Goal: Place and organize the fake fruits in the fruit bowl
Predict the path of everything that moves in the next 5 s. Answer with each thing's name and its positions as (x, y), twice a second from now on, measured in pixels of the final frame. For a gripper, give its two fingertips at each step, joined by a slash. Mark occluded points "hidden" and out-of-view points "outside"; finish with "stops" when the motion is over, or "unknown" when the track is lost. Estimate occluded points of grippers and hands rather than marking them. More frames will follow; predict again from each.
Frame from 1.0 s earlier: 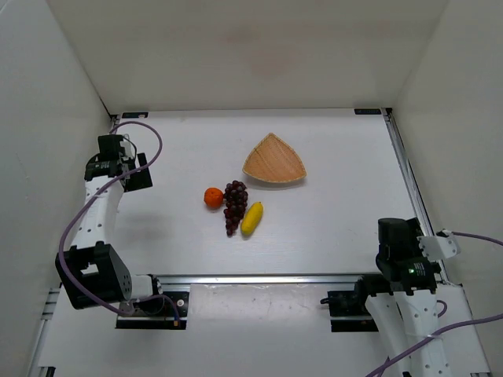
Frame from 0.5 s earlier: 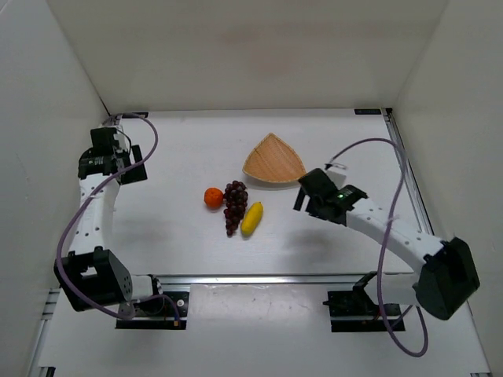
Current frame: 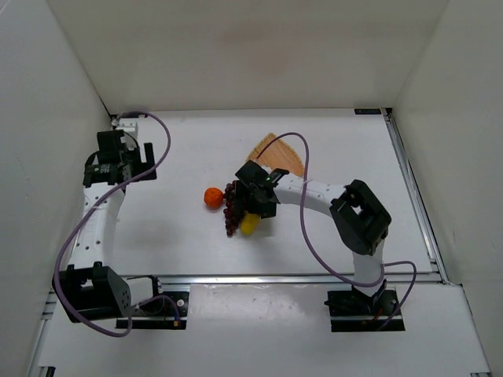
yellow fake fruit: (251, 218) (260, 207) (287, 148) (279, 160) (279, 160) (279, 160) (279, 160) (283, 158) stops
fake orange: (213, 197) (213, 197) (213, 197) (213, 197) (212, 195) (204, 173) hidden (268, 161) stops
bunch of dark red grapes: (234, 205) (234, 204) (234, 204) (234, 204) (234, 204) (234, 204) (234, 204) (234, 204) (234, 204) (235, 205) (252, 195)
robot's left gripper: (123, 173)/(152, 171) (153, 185)/(179, 191) (185, 186)/(207, 198) (194, 191)/(215, 204) (204, 196)/(219, 205) (196, 162)/(212, 174) (250, 146)/(264, 157) (242, 142)/(262, 157) (144, 160)/(171, 164) (132, 183)/(158, 183) (131, 183)/(158, 182)
robot's right gripper: (238, 213)/(261, 216) (254, 214)/(267, 215) (284, 140)/(297, 142) (271, 158)/(295, 158) (291, 149)/(318, 153) (304, 170)/(332, 176) (329, 170)/(355, 183) (299, 184)/(327, 186) (230, 202)/(254, 200) (229, 203)/(237, 202) (251, 175)/(259, 172)

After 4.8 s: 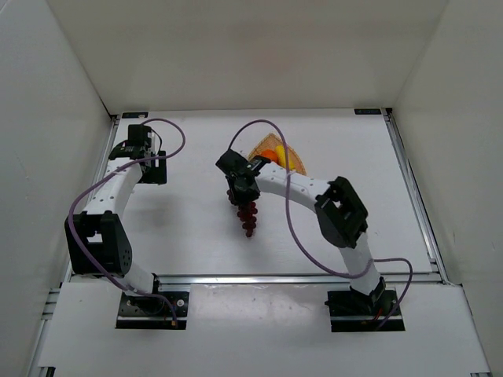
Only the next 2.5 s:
bunch of dark red grapes: (244, 208) (263, 174) (276, 155) stops
robot's right gripper: (240, 202)/(247, 200) (267, 140)/(275, 137) (269, 155)/(290, 146) (280, 139)/(308, 136) (348, 182)/(371, 198) (361, 201)/(377, 222)

